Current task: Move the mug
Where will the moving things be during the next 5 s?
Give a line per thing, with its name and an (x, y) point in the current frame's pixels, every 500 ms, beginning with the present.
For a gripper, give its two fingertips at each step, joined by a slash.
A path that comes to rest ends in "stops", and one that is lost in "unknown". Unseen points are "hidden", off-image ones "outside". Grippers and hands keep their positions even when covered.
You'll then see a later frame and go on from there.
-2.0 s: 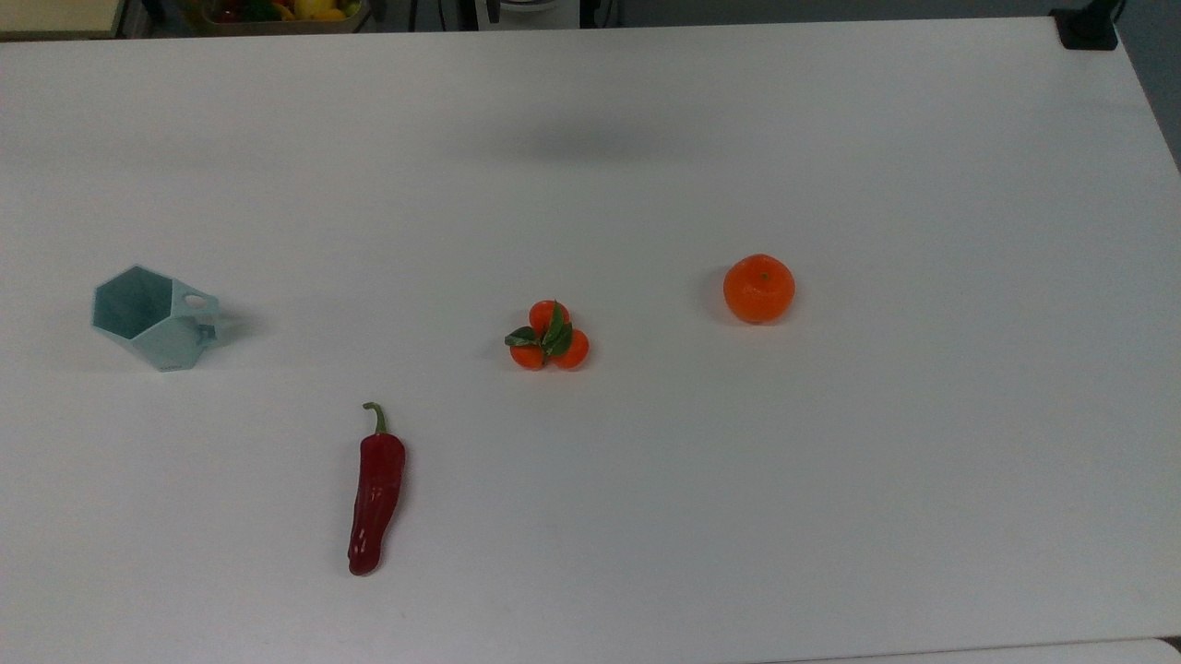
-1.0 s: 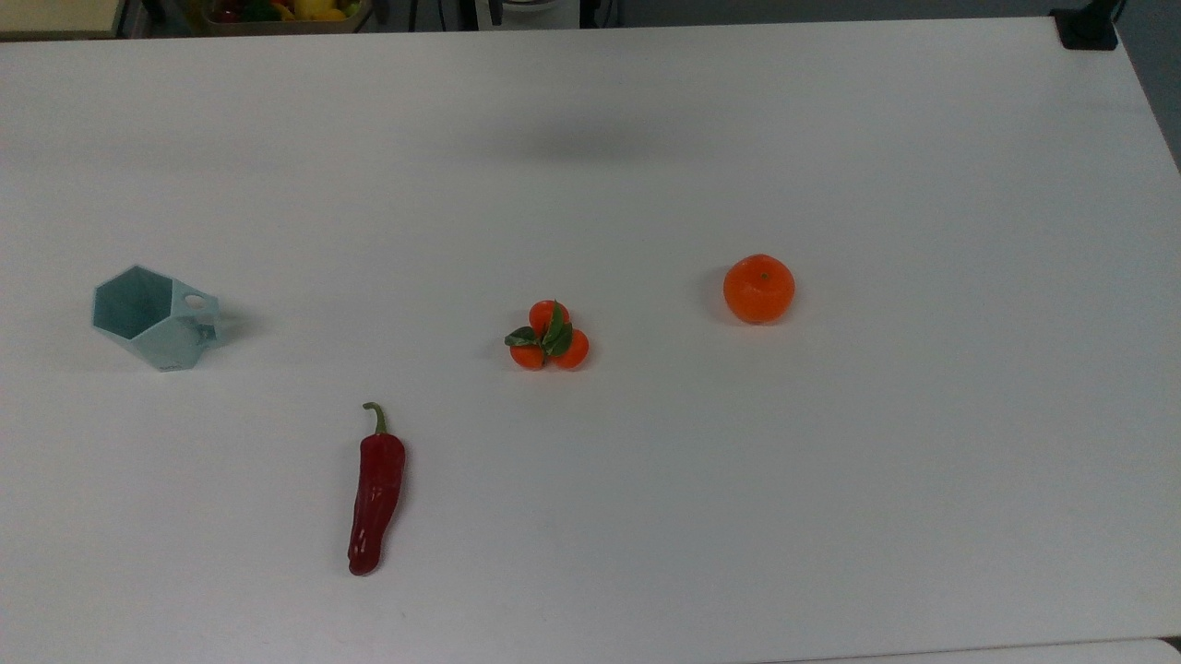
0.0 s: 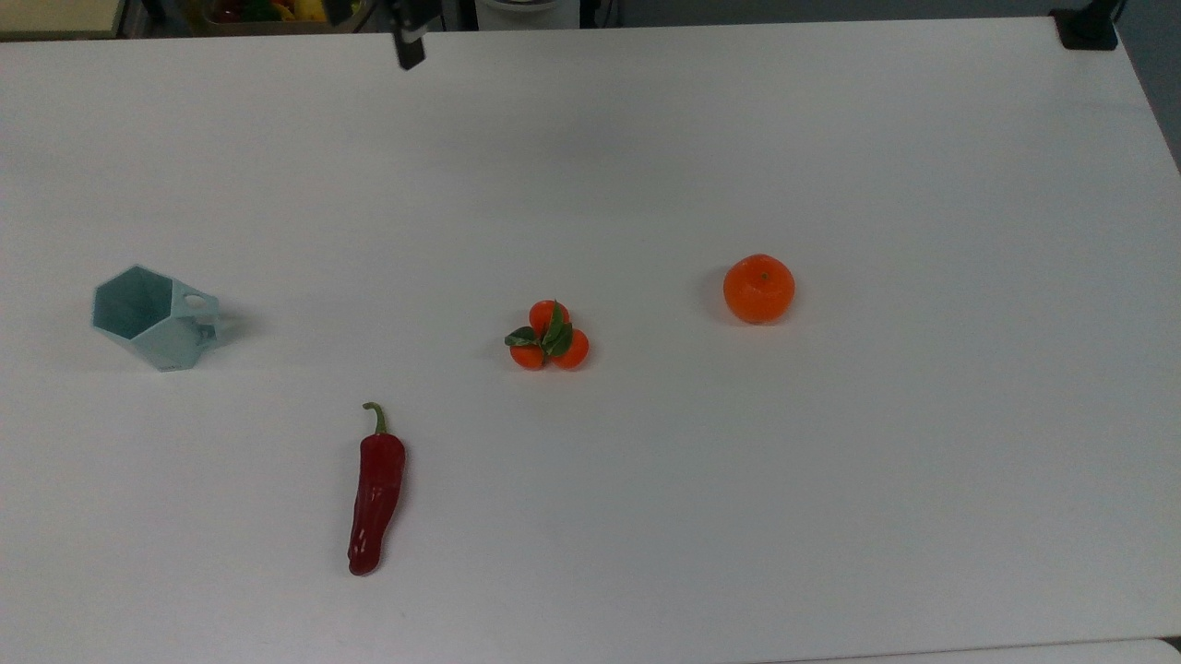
light blue hexagonal mug: (155, 317) (155, 317) (155, 317) (155, 317) (155, 317) (155, 317) (153, 316) (143, 314) (127, 315) (119, 315) (103, 311)
gripper: (337, 27)/(402, 67) (236, 112)/(255, 172) (206, 187)/(216, 251) (205, 235)/(215, 299) (195, 264)/(204, 322) (200, 284)/(211, 335) (201, 295)/(211, 338) (192, 306)/(200, 339) (196, 317)/(201, 335) (192, 317)/(197, 333) (180, 317)/(185, 332)

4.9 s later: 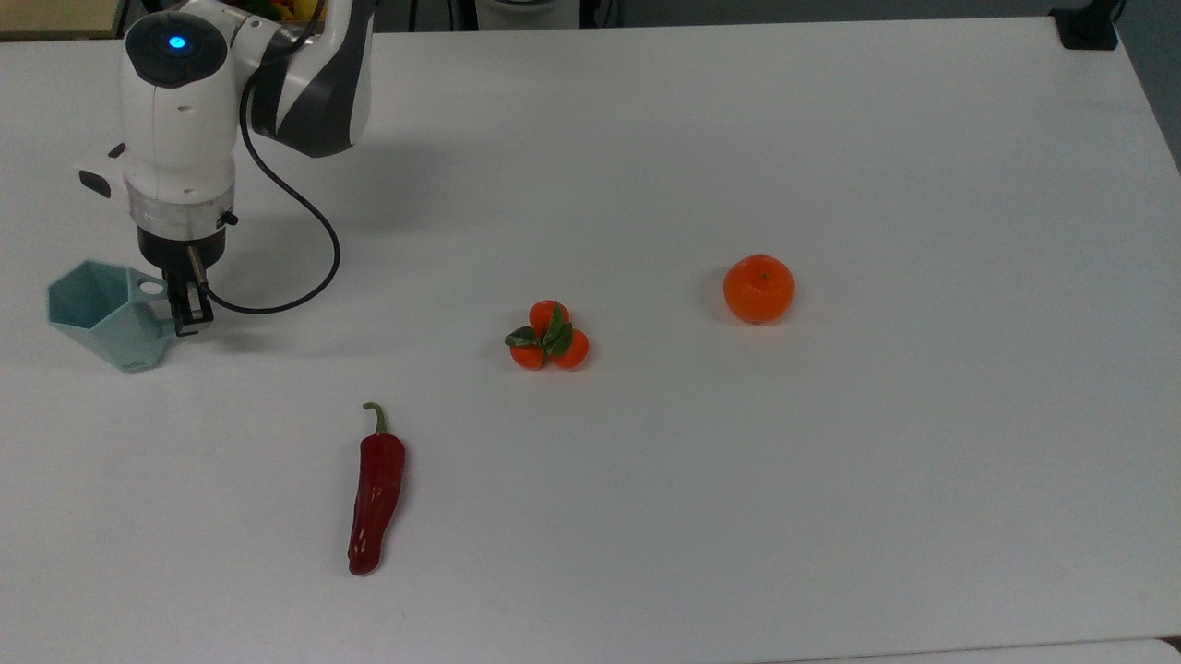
light blue hexagonal mug: (111, 314) (89, 296) (133, 230) (282, 149) (402, 97) (454, 101) (463, 127) (465, 151) (464, 171) (460, 174) (464, 182)
gripper: (183, 316)/(188, 332) (158, 307)/(163, 323) (210, 235)/(219, 251) (343, 144)/(361, 156) (438, 57)/(460, 62) (453, 72)/(474, 71) (455, 105)/(474, 102) (456, 130)/(475, 127) (456, 151)/(475, 147) (451, 151)/(473, 147) (442, 154)/(483, 147)

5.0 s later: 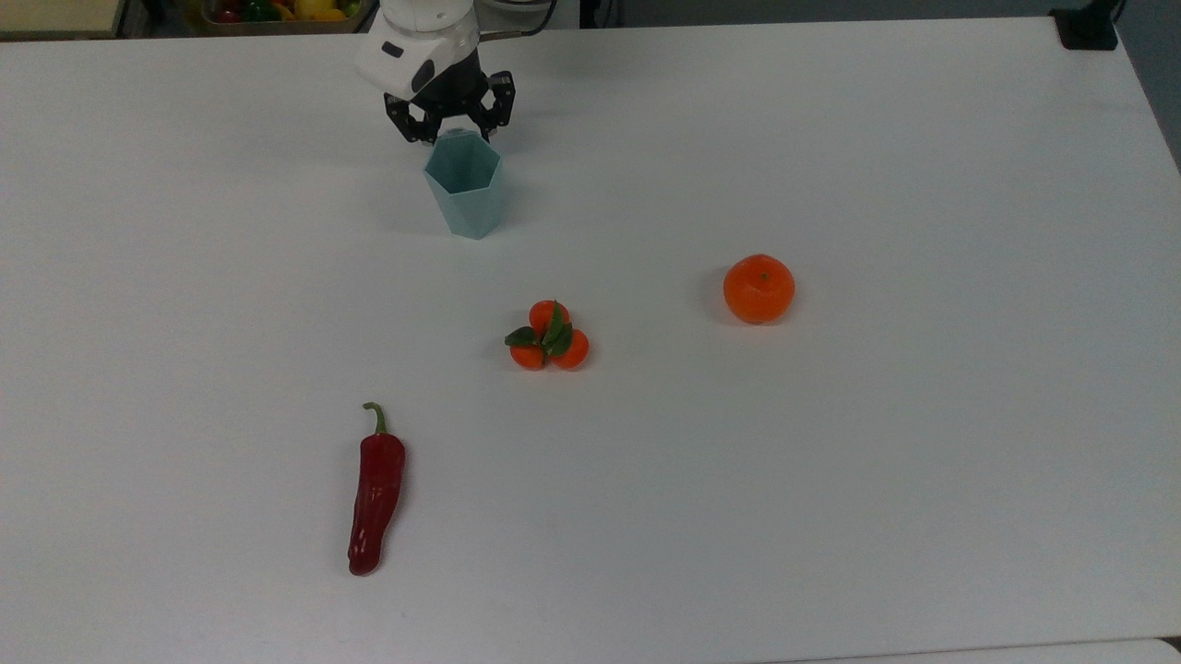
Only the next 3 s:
gripper: (441, 154)/(484, 146) (409, 125)/(485, 112) (382, 62)/(471, 59) outside/(505, 4) (404, 4)/(504, 14) (370, 40)/(474, 40) (370, 41)/(475, 41)

